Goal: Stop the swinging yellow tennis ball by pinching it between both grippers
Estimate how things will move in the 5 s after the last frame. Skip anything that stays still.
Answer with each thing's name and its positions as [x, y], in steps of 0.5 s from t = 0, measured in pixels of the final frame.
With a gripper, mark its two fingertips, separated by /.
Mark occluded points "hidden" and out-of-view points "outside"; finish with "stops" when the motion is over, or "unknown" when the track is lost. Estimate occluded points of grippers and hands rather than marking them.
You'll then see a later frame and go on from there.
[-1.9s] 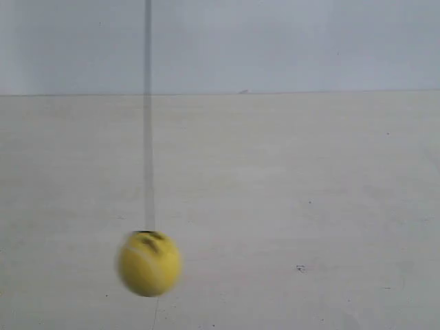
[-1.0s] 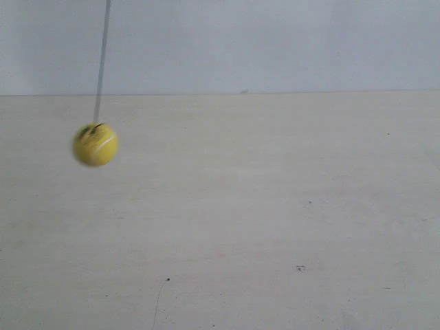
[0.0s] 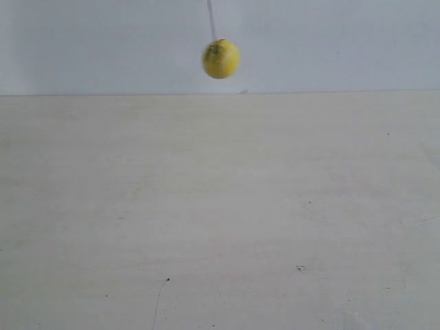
yellow tennis ball: [221, 59] [54, 244] [285, 126] [243, 165] [201, 205] [175, 220] [215, 140] [151, 144] [142, 140] [160, 148] [240, 176]
robot's left gripper: outside outside [21, 79]/[24, 80] [72, 115]/[75, 116] [81, 117]/[83, 119] [108, 141]/[110, 143] [121, 145]/[123, 148] [127, 144]/[129, 147] [137, 156]/[138, 159] [144, 166]/[144, 169] [146, 170]/[147, 173]
robot's right gripper: outside outside [389, 102]/[389, 102] [369, 94]/[369, 94] [333, 110]/[333, 110] [289, 132]/[289, 132] [286, 132]/[286, 132] [273, 132]/[273, 132] [263, 146]/[263, 146] [256, 148]/[256, 148] [254, 155]/[254, 155]

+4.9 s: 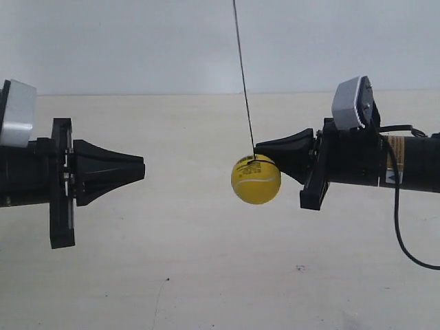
yellow tennis ball: [256, 179] [175, 164] [182, 163] [193, 164] [217, 173] [213, 172] [200, 167] [200, 171] [196, 164] stops
robot's left gripper: [145, 165]/[145, 168] [153, 176]/[153, 178] [153, 176]/[153, 179] [153, 163]/[154, 165] [154, 159]/[155, 162] [174, 173]/[174, 176] [174, 173]/[174, 175] [174, 173]/[174, 175] [174, 173]/[174, 175] [174, 168]/[174, 171] [174, 167]/[174, 170]
robot's right gripper: [255, 152]/[255, 152] [253, 157]/[253, 157] [233, 171]/[233, 171] [234, 157]/[234, 157] [234, 156]/[234, 156] [233, 156]/[233, 156] [229, 157]/[229, 157] [228, 161]/[228, 161] [220, 167]/[220, 167] [220, 172]/[220, 172] [223, 163]/[223, 163]

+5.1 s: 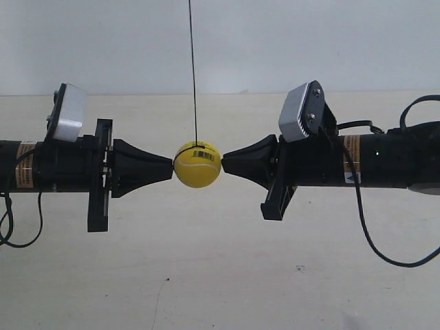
yellow tennis ball: [197, 164] [196, 162] [196, 162] [196, 162] [200, 160] [204, 170] [204, 172] [203, 171] [201, 166] [197, 157] [197, 157]
robot's left gripper: [174, 167]/[174, 170] [174, 167]/[174, 170] [174, 166]/[174, 169] [174, 166]/[174, 169] [165, 162]/[166, 164] [152, 160]/[153, 162] [159, 163]/[159, 166] [163, 163]/[164, 166] [167, 163]/[167, 166] [176, 166]/[176, 169] [176, 166]/[176, 169]
robot's right gripper: [223, 163]/[223, 163] [221, 159]/[221, 159] [221, 159]/[221, 159] [221, 159]/[221, 159] [229, 156]/[229, 156] [246, 143]/[246, 143] [245, 141]/[245, 141] [230, 147]/[230, 147] [226, 150]/[226, 150] [222, 151]/[222, 151] [222, 151]/[222, 151]

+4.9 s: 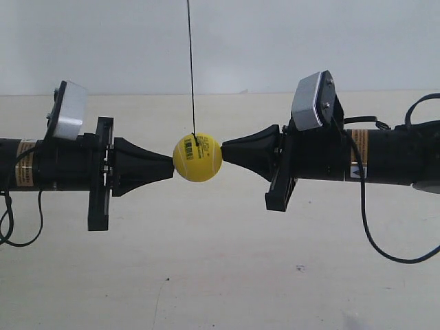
yellow tennis ball: [197, 157] [197, 157] [200, 162] [201, 170] [199, 173] [196, 174] [177, 167] [159, 171] [152, 175] [142, 172] [141, 170]
robot's left gripper: [176, 166]/[176, 169] [176, 166]/[176, 169] [176, 166]/[176, 169] [159, 162]/[159, 165] [159, 161]/[159, 163] [129, 90]/[130, 93] outside outside outside outside outside
robot's right gripper: [222, 151]/[222, 151] [222, 151]/[222, 151] [223, 152]/[223, 152] [238, 144]/[238, 144] [239, 144]/[239, 144] [280, 66]/[280, 66] outside outside outside outside outside

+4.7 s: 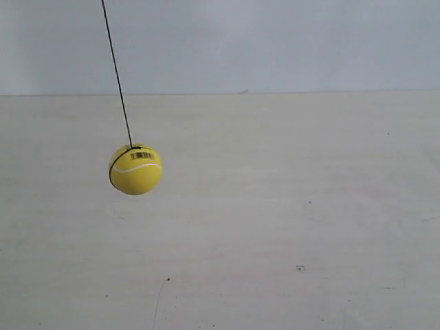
yellow tennis ball: [135, 169] [145, 170] [154, 172] [176, 183] [188, 193] [182, 193] [169, 177] [164, 186] [186, 199] [158, 190] [146, 184]

